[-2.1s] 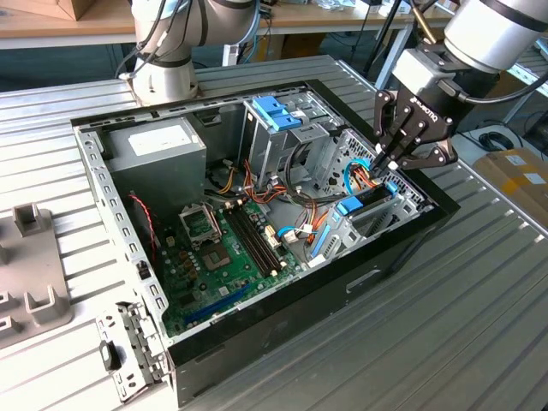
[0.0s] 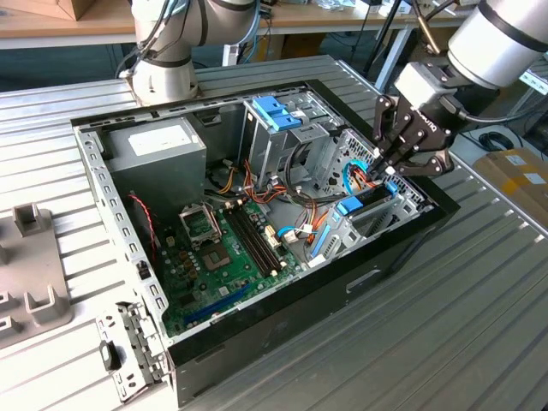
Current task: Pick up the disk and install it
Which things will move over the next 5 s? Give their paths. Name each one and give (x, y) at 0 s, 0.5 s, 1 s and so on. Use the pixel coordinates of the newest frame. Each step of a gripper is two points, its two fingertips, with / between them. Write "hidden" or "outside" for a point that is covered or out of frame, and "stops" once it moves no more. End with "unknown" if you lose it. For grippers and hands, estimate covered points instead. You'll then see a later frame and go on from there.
gripper: (378, 172)/(380, 175) (379, 175)/(382, 179) (378, 178)/(381, 181) (378, 180)/(380, 183) (378, 182)/(380, 185) stops

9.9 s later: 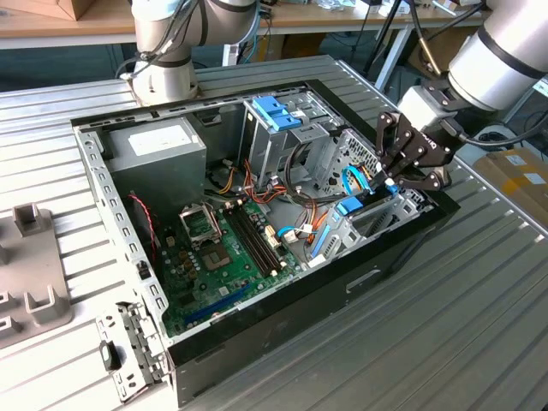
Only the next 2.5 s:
gripper: (379, 186)/(379, 186) (379, 186)/(379, 187) (384, 181)/(384, 181) (390, 178)/(391, 178) (395, 174)/(395, 174) (397, 173)/(397, 173)

